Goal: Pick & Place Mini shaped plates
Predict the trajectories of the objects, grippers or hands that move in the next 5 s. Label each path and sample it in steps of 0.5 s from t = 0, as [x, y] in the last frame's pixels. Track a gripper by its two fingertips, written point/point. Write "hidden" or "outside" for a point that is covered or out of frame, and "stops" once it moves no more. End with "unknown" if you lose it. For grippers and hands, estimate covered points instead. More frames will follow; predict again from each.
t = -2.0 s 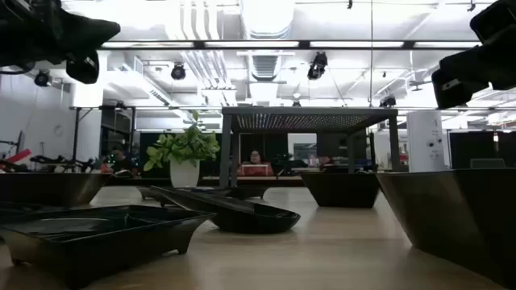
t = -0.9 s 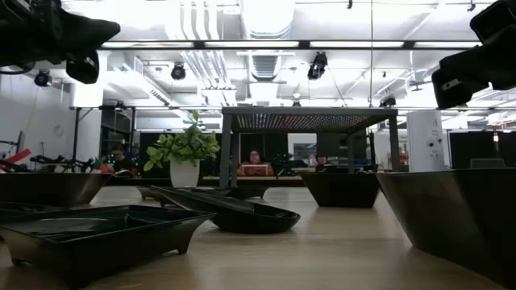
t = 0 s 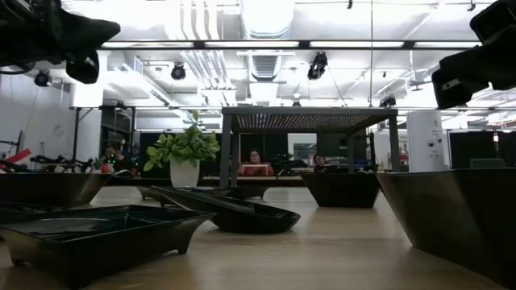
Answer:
black square mini bowl: [341, 189] [341, 189] [341, 189] [341, 189] [341, 189] [341, 189] [341, 189] [341, 189] [341, 189] [334, 174] [322, 149]
robot's right gripper: [443, 66]/[443, 66] [436, 29]/[436, 29] [444, 16]/[444, 16] [439, 12]/[435, 16] [384, 35]/[370, 55] [323, 82]/[317, 91] [331, 165]/[328, 161] [339, 174]/[336, 171] [344, 180]/[343, 178] [347, 183]/[346, 181] [343, 177]/[343, 177]

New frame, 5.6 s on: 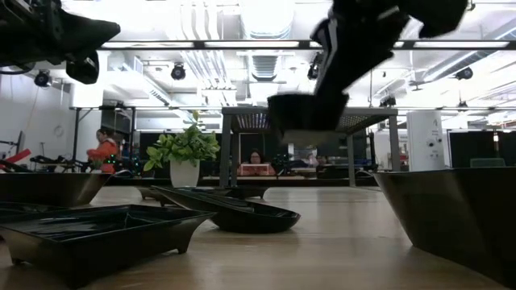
black square mini bowl: [307, 118] [312, 104] [317, 89] [323, 88] [331, 107] [332, 109] [332, 113] hidden hidden hidden hidden
robot's right gripper: [315, 105]/[315, 105] [306, 56]/[306, 56] [317, 60]/[317, 60] [326, 87]/[327, 87] [331, 103]/[331, 103] [331, 106]/[331, 106] [332, 110]/[332, 110] [331, 110]/[333, 109] [323, 74]/[325, 74] [316, 35]/[315, 37] outside

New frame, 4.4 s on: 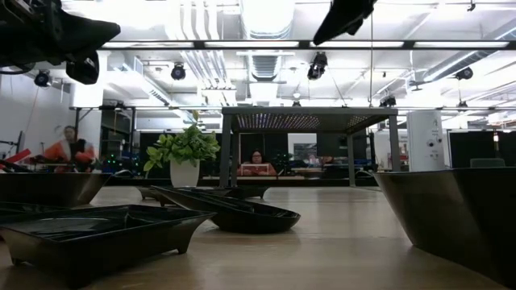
black faceted mini bowl: [479, 221] [479, 221] [479, 221] [479, 221] [479, 221] [479, 221] [474, 220] [461, 218] [426, 146] [378, 54] [353, 18]
robot's right gripper: [315, 41]/[315, 43] outside [429, 41]/[412, 48] outside/[466, 29] outside outside outside outside [497, 124]/[496, 124] [397, 30]/[397, 30] outside

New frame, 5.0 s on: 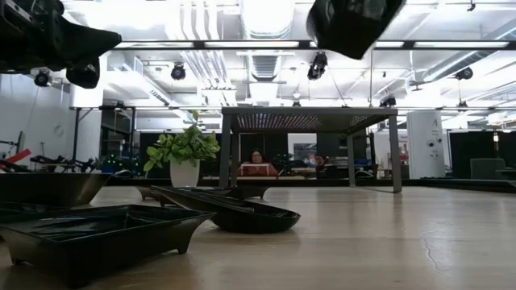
black faceted mini bowl: [353, 18] [337, 24] [326, 28] [327, 51] [333, 64] [332, 79] [333, 103] hidden hidden hidden hidden
robot's right gripper: outside [342, 11]/[342, 11] [326, 20]/[326, 20] [326, 44]/[326, 44] [333, 59]/[333, 59] [329, 74]/[329, 74] [329, 99]/[329, 99] [330, 98]/[330, 98] [331, 101]/[332, 101] [332, 98]/[334, 98] [339, 98]/[340, 99]

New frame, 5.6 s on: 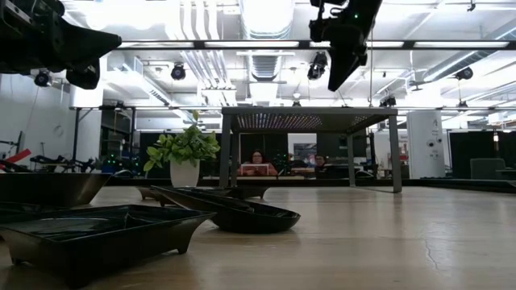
robot's right gripper: [331, 89]/[332, 90] [334, 76]/[336, 78] [344, 60]/[344, 63] [371, 60]/[369, 64] [469, 57]/[457, 62] outside outside outside outside outside outside

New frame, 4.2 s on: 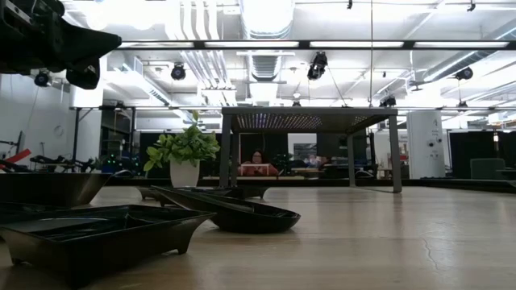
black teardrop mini plate: hidden hidden hidden hidden hidden hidden hidden hidden [514, 177] [455, 132] [373, 70]
robot's right gripper: outside outside outside outside outside outside outside outside outside [514, 137]/[514, 137] [370, 64]/[370, 64]

